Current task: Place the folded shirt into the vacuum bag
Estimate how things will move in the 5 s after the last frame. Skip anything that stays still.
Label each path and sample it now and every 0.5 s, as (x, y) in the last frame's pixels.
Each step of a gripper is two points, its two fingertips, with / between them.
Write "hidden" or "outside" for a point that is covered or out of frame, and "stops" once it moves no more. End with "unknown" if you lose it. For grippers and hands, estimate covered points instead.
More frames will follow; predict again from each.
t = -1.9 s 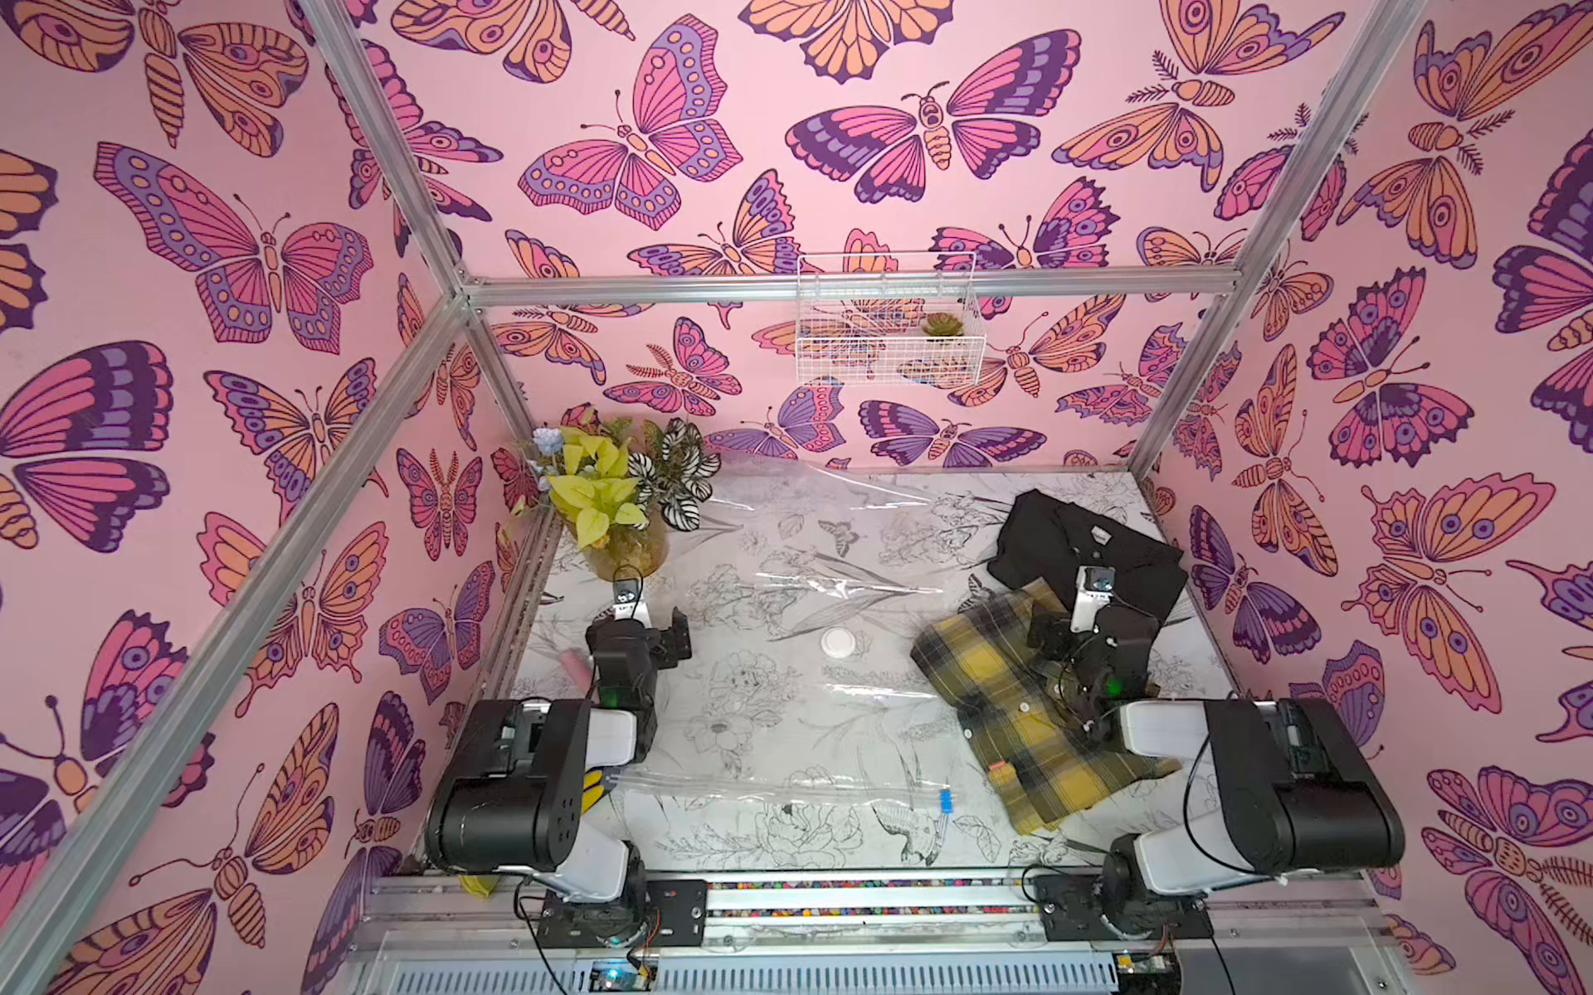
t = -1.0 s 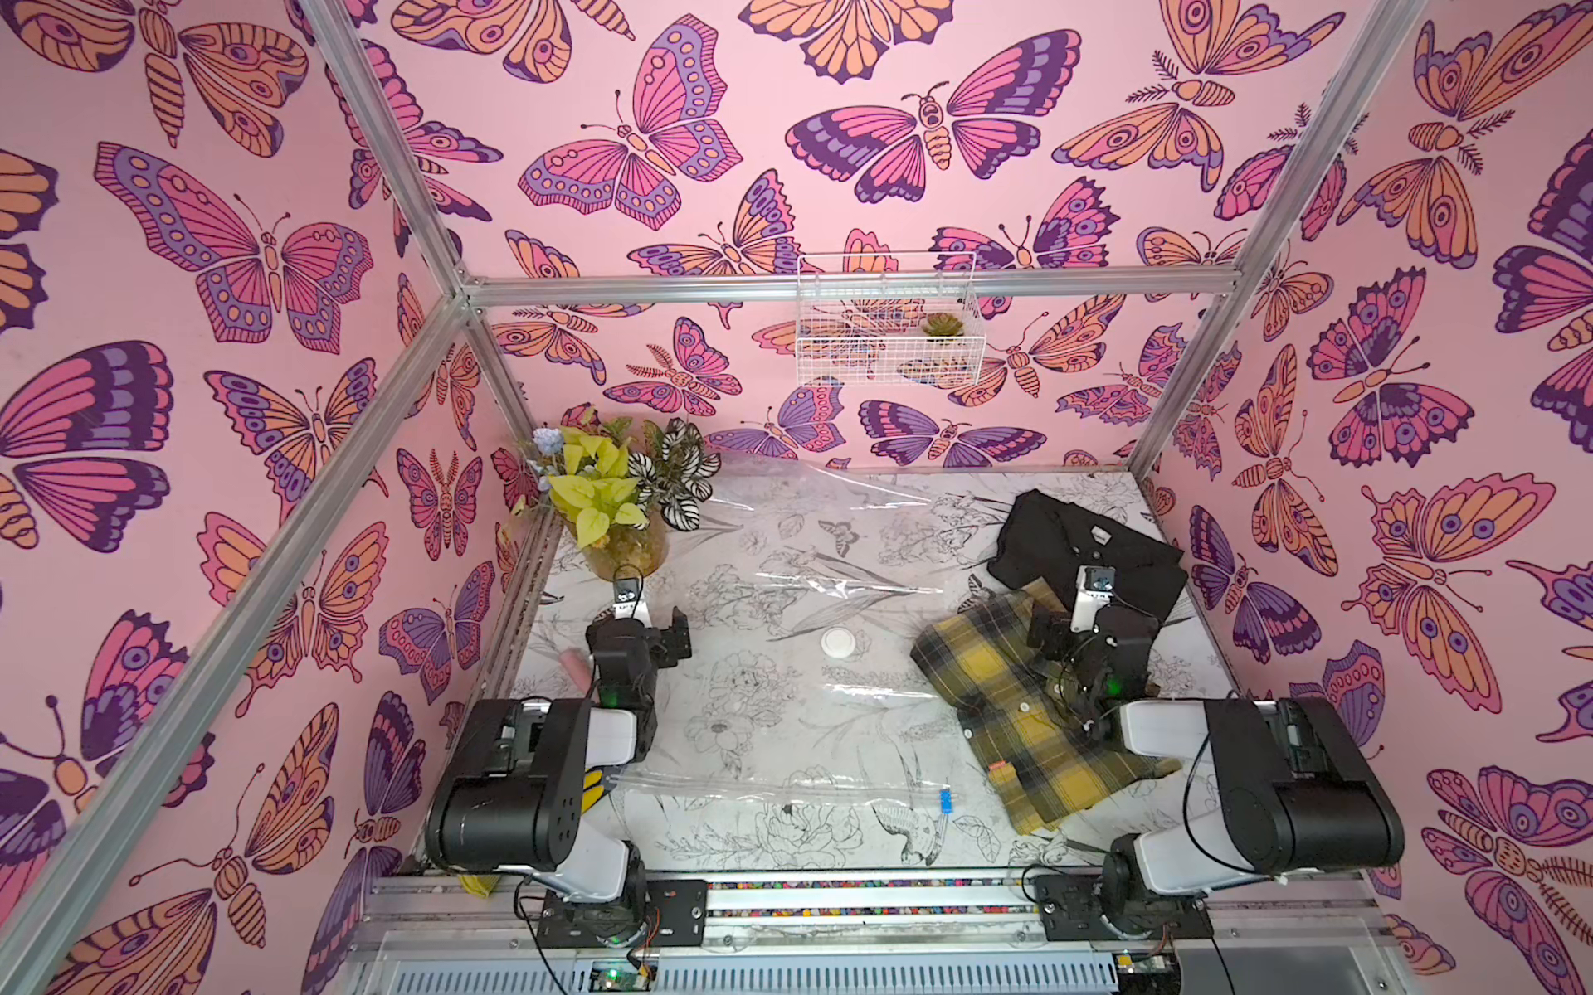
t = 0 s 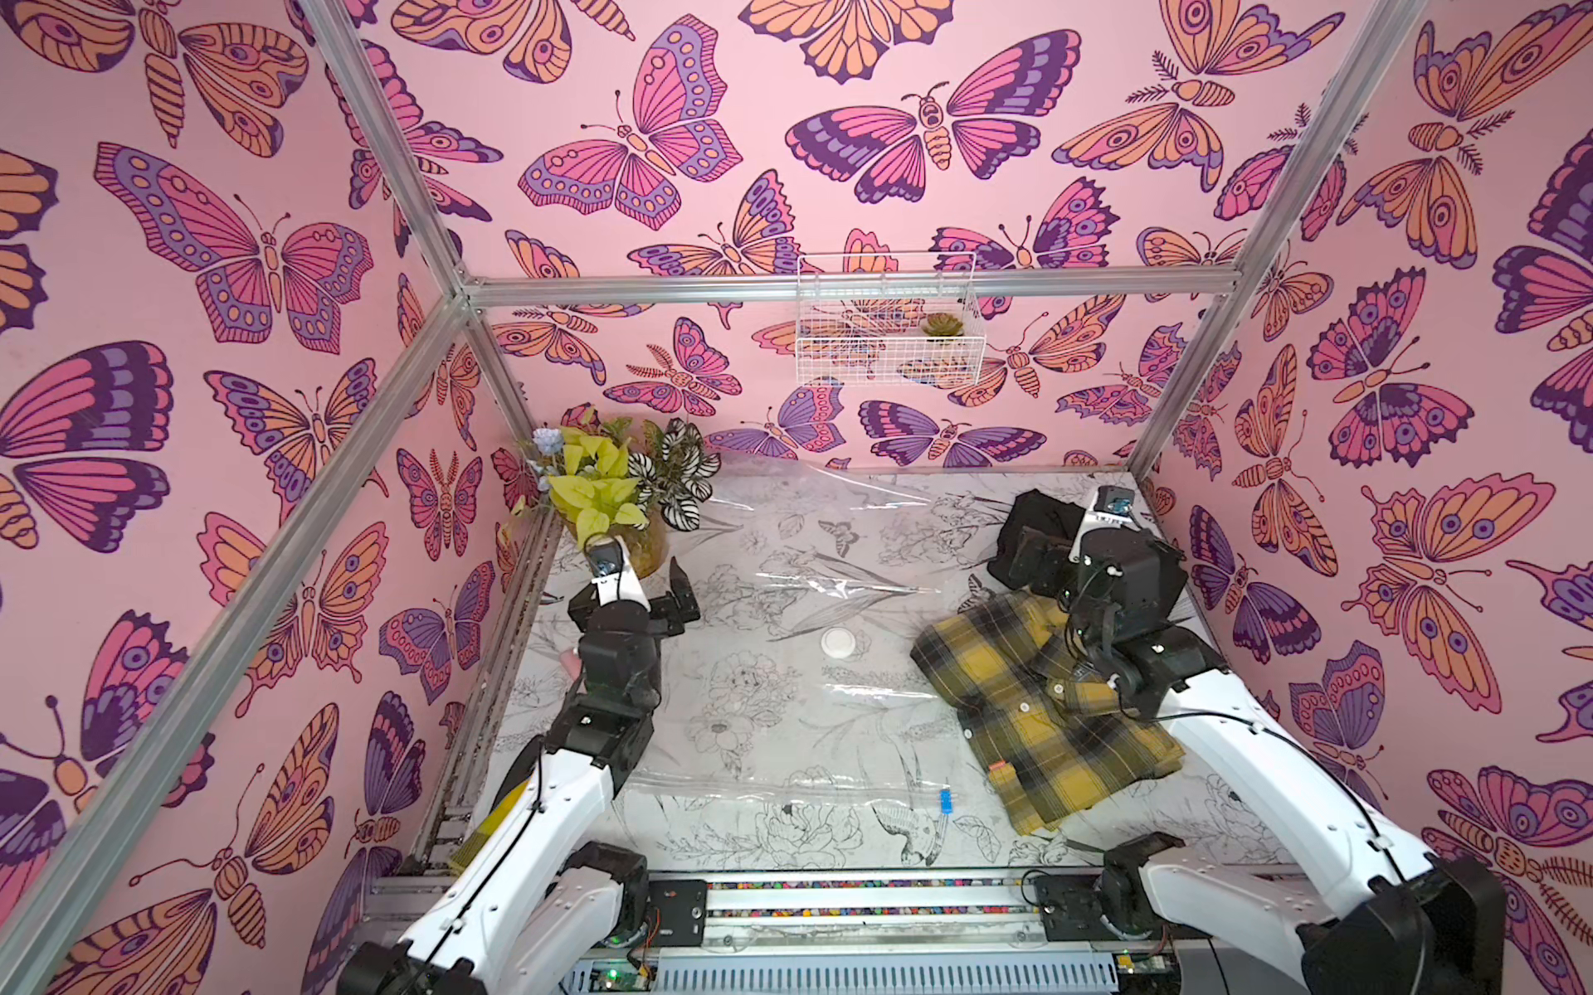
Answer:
yellow plaid shirt: (1040, 704) (1040, 704) (1040, 704) (1038, 701) (1023, 687) (1020, 684) (1020, 684) (1020, 684) (999, 669) (977, 655) (939, 650)
robot's left gripper: (602, 577)/(671, 560) (658, 591)/(710, 579) (755, 654)/(801, 651) (775, 679)/(820, 676) (779, 699)/(821, 695) (814, 669)/(849, 663) (824, 658)/(864, 652) (895, 628)/(940, 631) (939, 644)/(941, 644) (900, 668)/(900, 668) (861, 719)/(873, 716)
robot's right gripper: (1024, 532)/(1092, 547) (984, 609)/(1019, 625) (926, 692)/(943, 699) (919, 686)/(945, 699) (879, 635)/(903, 647) (889, 613)/(917, 624) (993, 677)/(1054, 706) (1058, 729)/(1117, 783) (1064, 735)/(1069, 740) (1058, 651)/(1062, 654) (986, 628)/(1011, 637)

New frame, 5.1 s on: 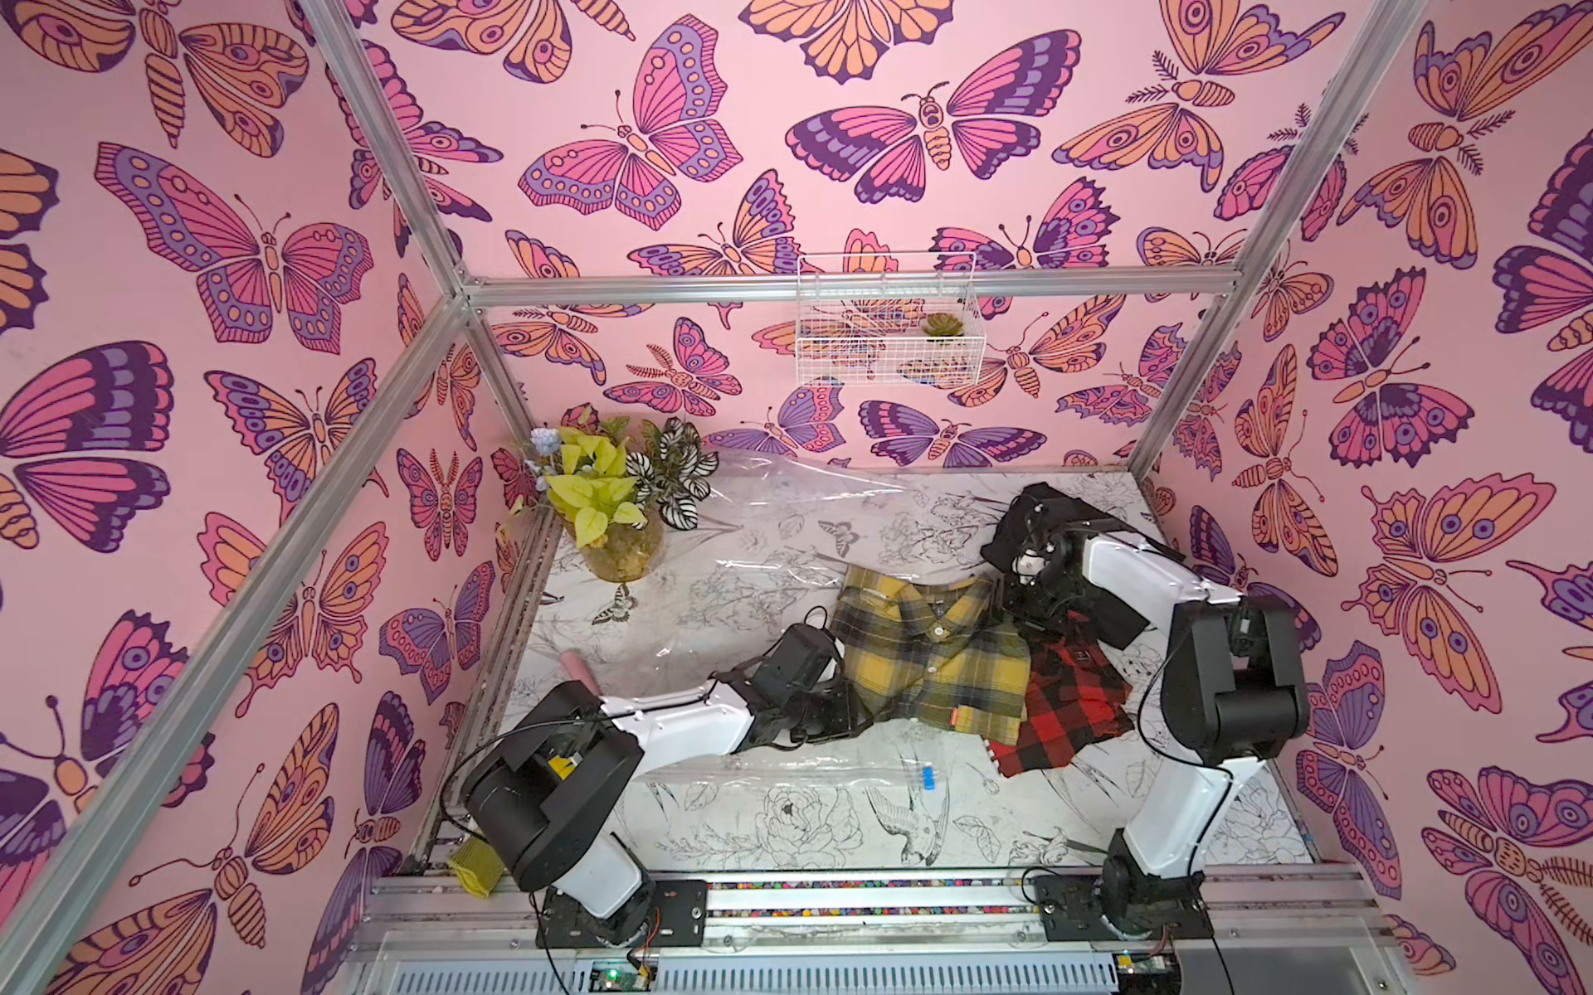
yellow plaid shirt: (933, 649) (931, 655) (929, 654) (926, 653) (920, 656) (915, 658) (915, 665) (921, 667) (968, 606) (1003, 651) (906, 660)
robot's left gripper: (856, 724)/(872, 720) (882, 659)/(909, 661) (922, 681)/(937, 682) (932, 648)/(946, 648) (895, 675)/(908, 674) (894, 682)/(905, 681) (825, 647)/(838, 646) (804, 663)/(818, 661) (797, 670)/(812, 668) (816, 710)/(832, 710) (781, 713)/(796, 711)
robot's right gripper: (981, 625)/(1015, 639) (1001, 661)/(1034, 687) (989, 663)/(999, 674) (1014, 633)/(1020, 634) (1013, 623)/(1019, 622) (921, 639)/(927, 638) (872, 684)/(929, 667) (906, 690)/(920, 682) (947, 615)/(960, 613) (1018, 683)/(1031, 684) (908, 670)/(921, 669)

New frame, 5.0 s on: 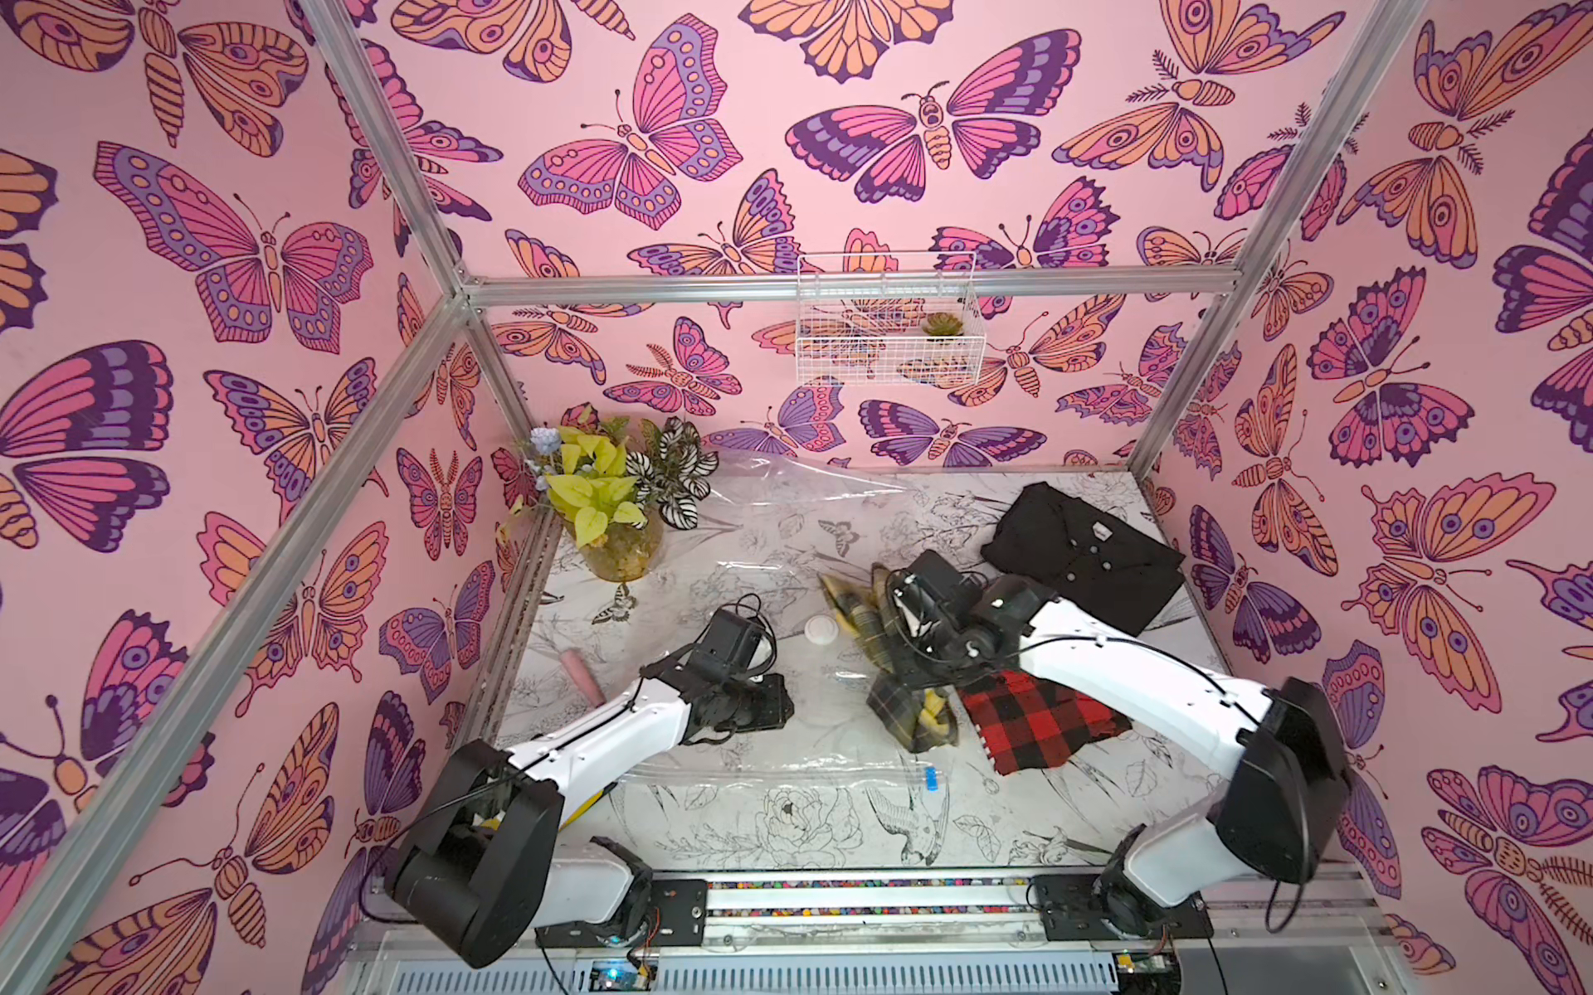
yellow plaid shirt: (896, 659) (874, 647) (894, 619) stops
robot's left gripper: (777, 712)/(792, 710) (766, 715)/(784, 713) (789, 700)/(829, 715) (795, 727)/(826, 765) (782, 690)/(803, 716) (800, 713)/(827, 751) (792, 686)/(812, 712) (796, 701)/(824, 735) (799, 702)/(829, 738) (798, 705)/(820, 733) (802, 697)/(815, 712)
robot's right gripper: (898, 674)/(910, 672) (880, 661)/(892, 659) (901, 628)/(912, 625) stops

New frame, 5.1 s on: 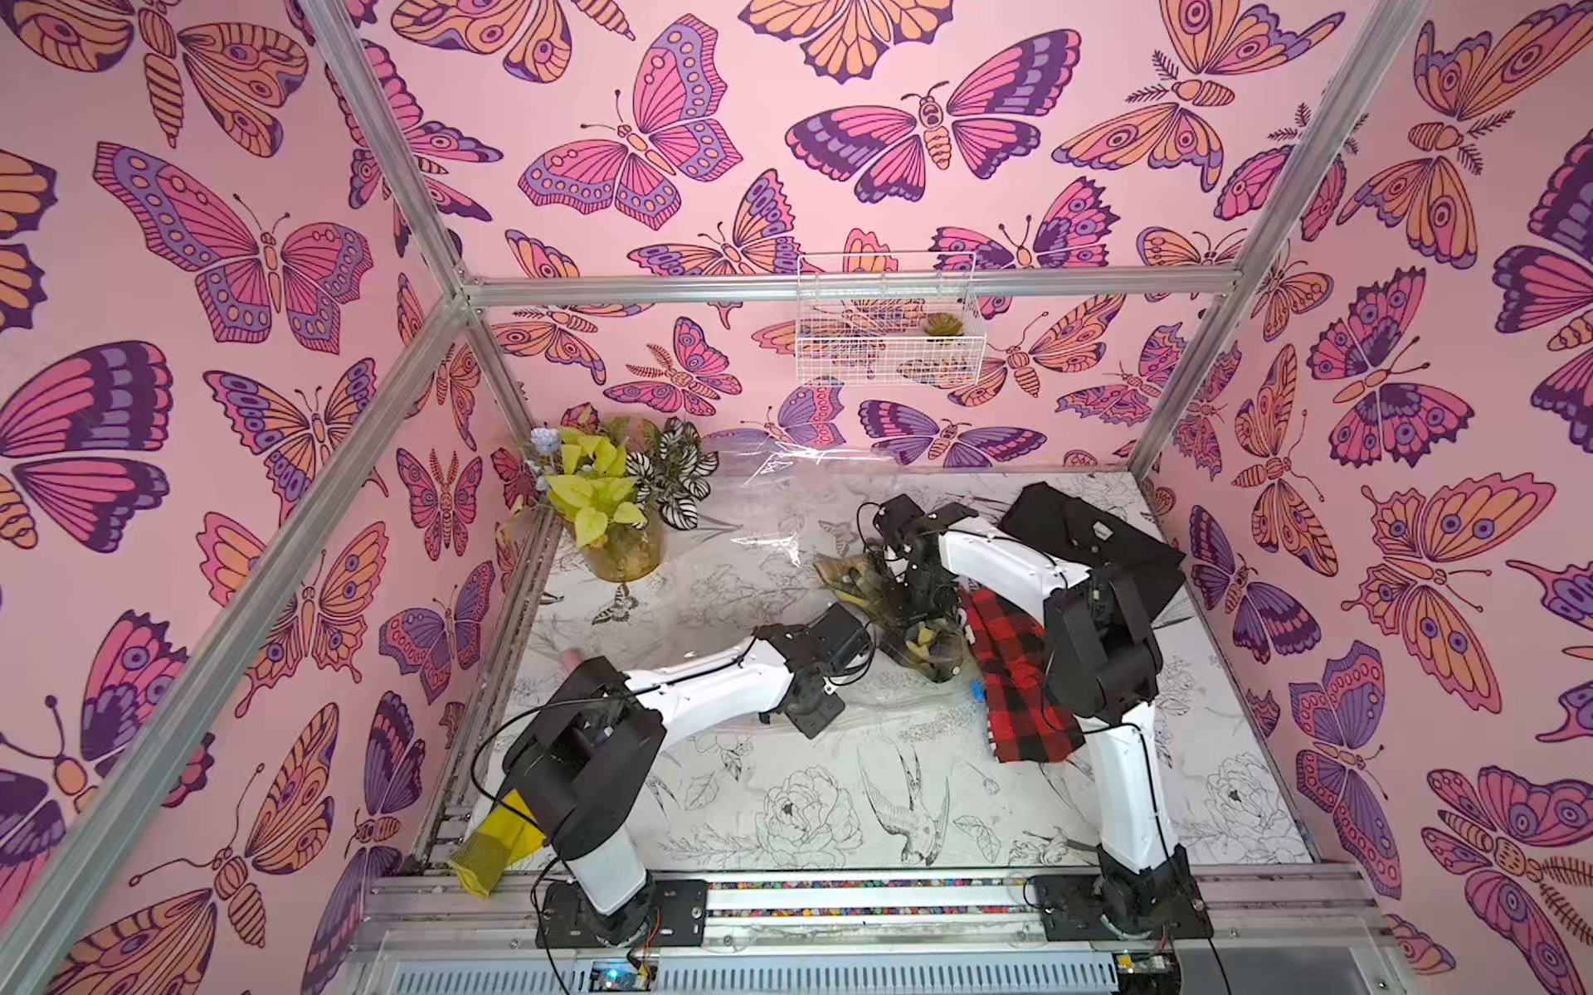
yellow plaid shirt: (894, 617) (908, 595) (961, 632) (891, 728) (889, 742) (881, 739) (879, 720) (872, 706) (868, 709) (882, 705) (896, 702)
robot's left gripper: (802, 698)/(813, 710) (812, 700)/(813, 700) (823, 647)/(824, 648) (840, 621)/(840, 621) (859, 616)/(860, 617) (869, 612)/(870, 612) (876, 611)/(877, 611) (876, 624)/(876, 624) (866, 638)/(866, 638) (871, 644)/(871, 644) (882, 654)/(882, 654)
robot's right gripper: (905, 625)/(916, 622) (913, 601)/(924, 601) (958, 654)/(968, 654) (857, 751)/(867, 748) (900, 768)/(911, 763) (881, 787)/(891, 779) (894, 745)/(904, 742) (858, 709)/(871, 706) (888, 724)/(932, 718) (936, 724)/(940, 725) (927, 701)/(968, 726)

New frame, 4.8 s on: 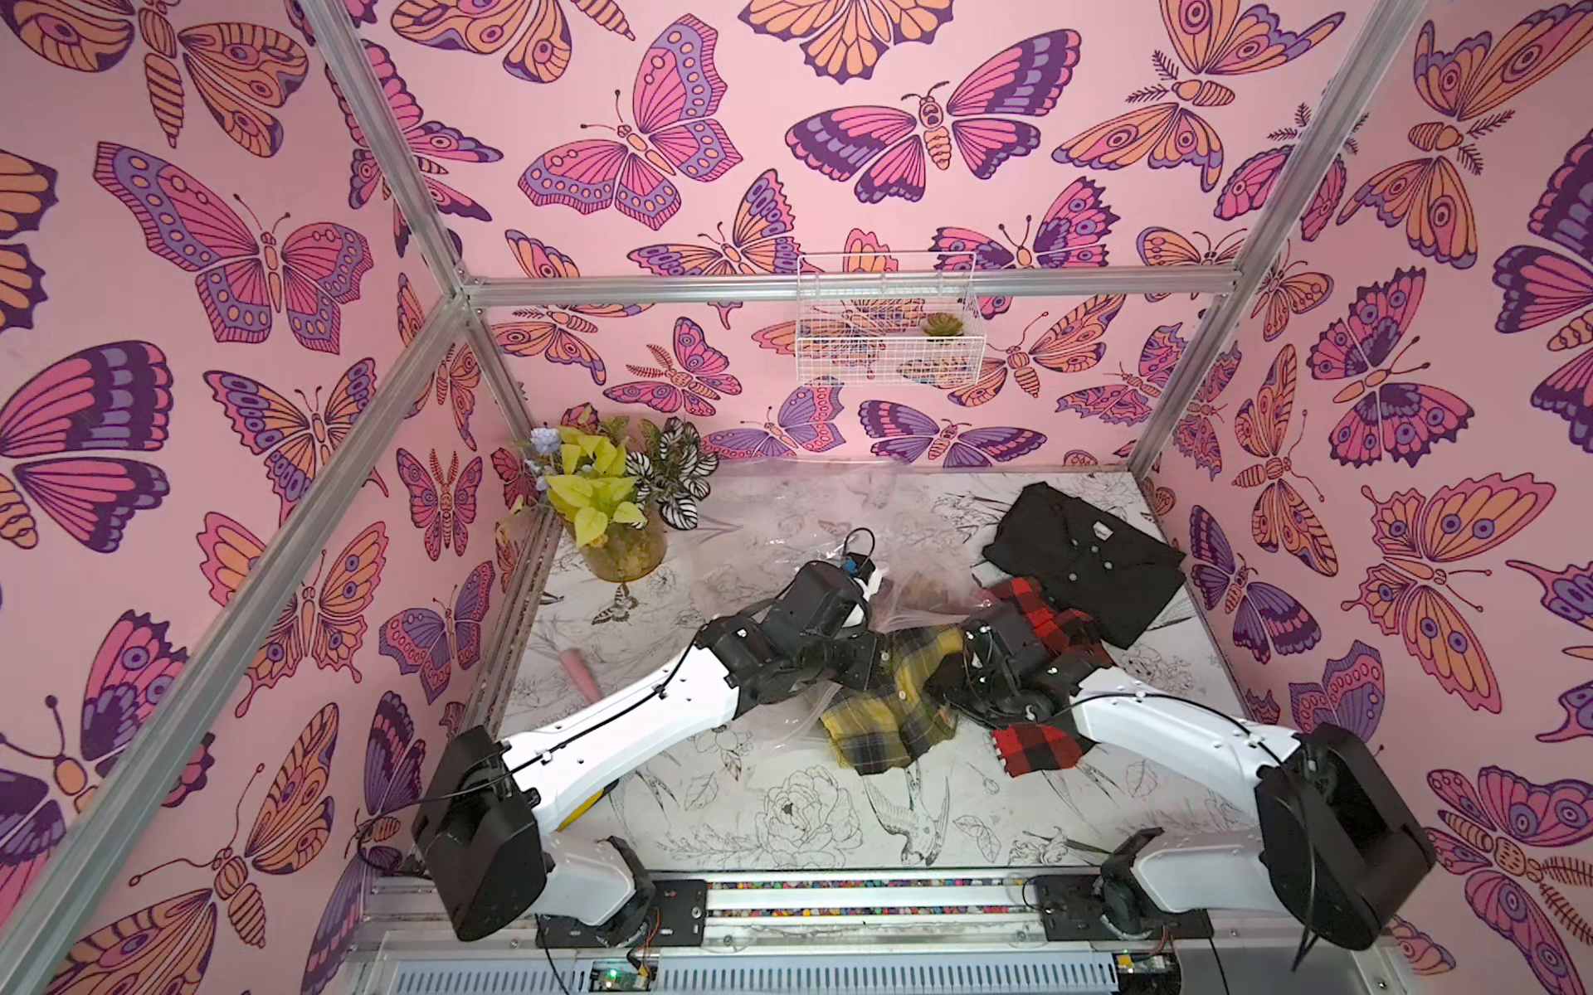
yellow plaid shirt: (891, 699) (904, 706) (864, 677) (840, 653) (835, 621) (839, 585) (808, 589) (804, 581) (810, 584) (804, 570) (804, 570)
robot's left gripper: (878, 651)/(879, 651) (891, 661)/(891, 661) (904, 674)/(905, 674) (905, 676)/(905, 676) (916, 688)/(917, 689) (917, 685)/(918, 685) (920, 675)/(920, 675) (923, 673)/(924, 674) (916, 684)/(917, 684) (897, 678)/(897, 678) (882, 673)/(883, 673)
robot's right gripper: (926, 687)/(955, 702) (929, 733)/(961, 759) (898, 678)/(901, 681) (908, 694)/(926, 713) (891, 681)/(900, 690) (873, 629)/(878, 636) (832, 621)/(833, 622) (857, 625)/(862, 630) (844, 650)/(860, 668) (836, 617)/(842, 624) (822, 639)/(847, 662)

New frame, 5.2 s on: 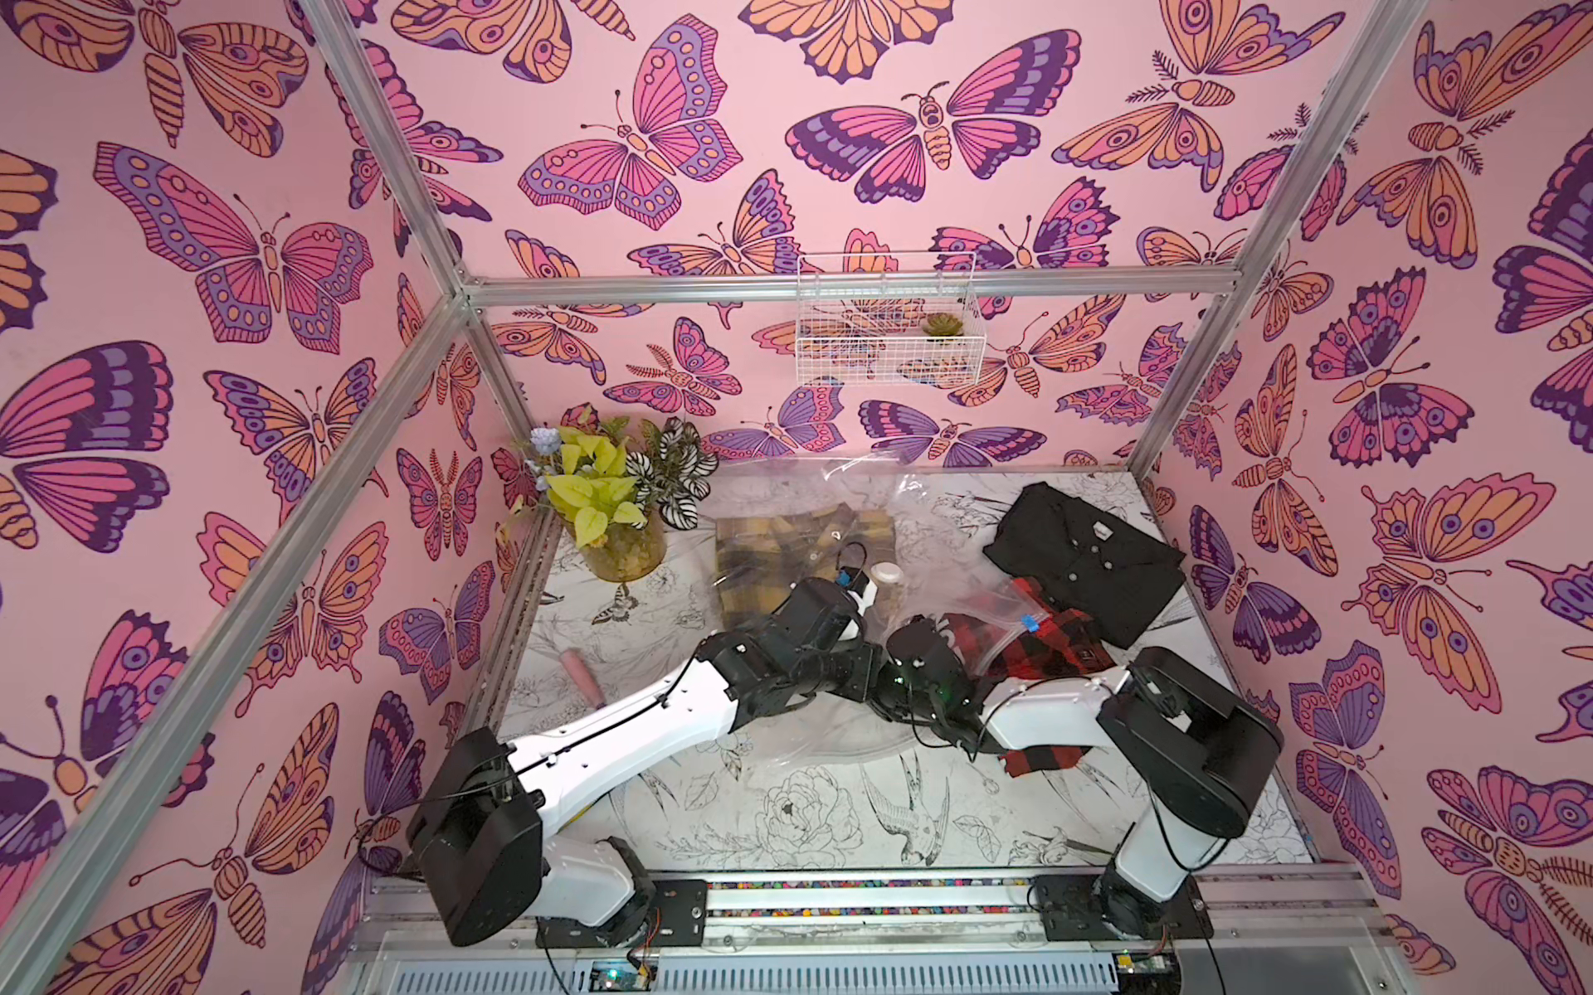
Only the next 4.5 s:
red plaid shirt: (1045, 674) (1045, 674) (1045, 674) (1045, 674) (1045, 674) (1045, 674) (1045, 674) (1047, 670) (1052, 659) (1035, 595)
robot's left gripper: (877, 662)/(878, 662) (865, 644)/(865, 644) (853, 689)/(854, 689) (783, 699)/(783, 699) (820, 665)/(850, 670) (893, 681)/(916, 688) (835, 718)/(855, 721) (840, 707)/(859, 710) (850, 681)/(869, 684) (851, 655)/(869, 659)
robot's right gripper: (828, 661)/(853, 683) (845, 694)/(875, 708) (897, 664)/(933, 672) (1009, 630)/(1047, 649) (1018, 659)/(1067, 672) (1002, 637)/(1049, 644) (1029, 664)/(1096, 679) (1047, 688)/(1082, 706) (1058, 674)/(1069, 677) (1063, 591)/(1076, 589)

